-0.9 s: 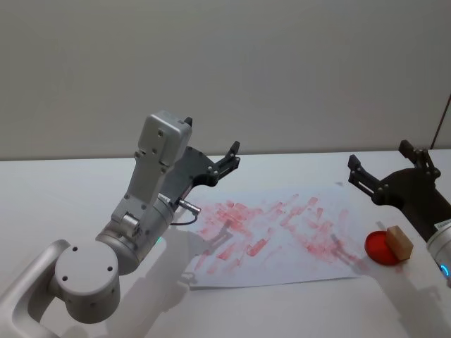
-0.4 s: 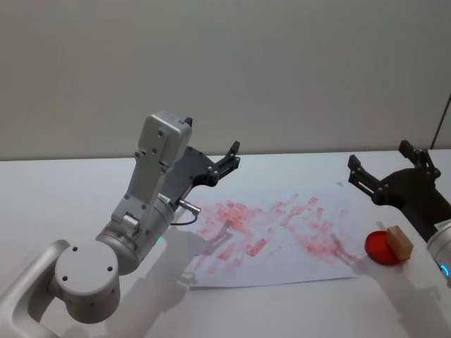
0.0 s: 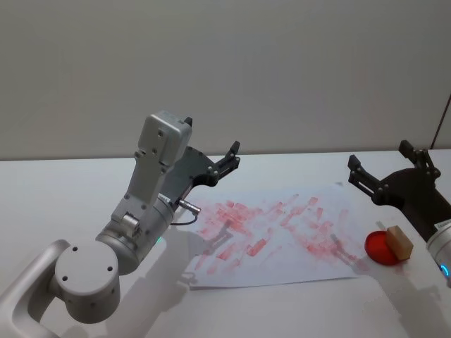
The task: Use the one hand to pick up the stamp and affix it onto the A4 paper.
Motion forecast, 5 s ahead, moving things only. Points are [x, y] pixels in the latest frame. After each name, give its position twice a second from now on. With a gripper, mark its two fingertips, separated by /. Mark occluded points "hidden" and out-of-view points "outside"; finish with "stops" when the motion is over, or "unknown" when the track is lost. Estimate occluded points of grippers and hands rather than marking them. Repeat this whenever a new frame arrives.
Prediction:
robot's right gripper: [352, 161]/[399, 147] [352, 161]/[399, 147] [352, 162]/[399, 147] [369, 176]/[418, 165] [386, 190]/[434, 181] [382, 192]/[428, 184] [370, 209]/[415, 199] [374, 228]/[420, 218] [378, 239]/[423, 229] [380, 242]/[419, 233] [390, 241]/[408, 237]

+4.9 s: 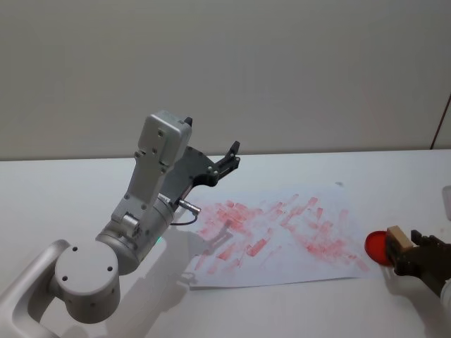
wooden block stamp: [399, 243] [400, 242] [370, 226] [341, 210] [327, 227] [323, 242] [323, 242] [333, 219] [353, 194] [383, 212] [389, 227]
robot's right gripper: [387, 241]/[410, 236] [393, 241]/[403, 238] [374, 222]/[384, 219] [337, 206]/[346, 202] [322, 229]/[330, 225] [320, 246]/[328, 242] [320, 246]/[327, 242] [322, 217]/[330, 213] [352, 192]/[361, 189] [380, 214]/[390, 210] [385, 228]/[395, 224]

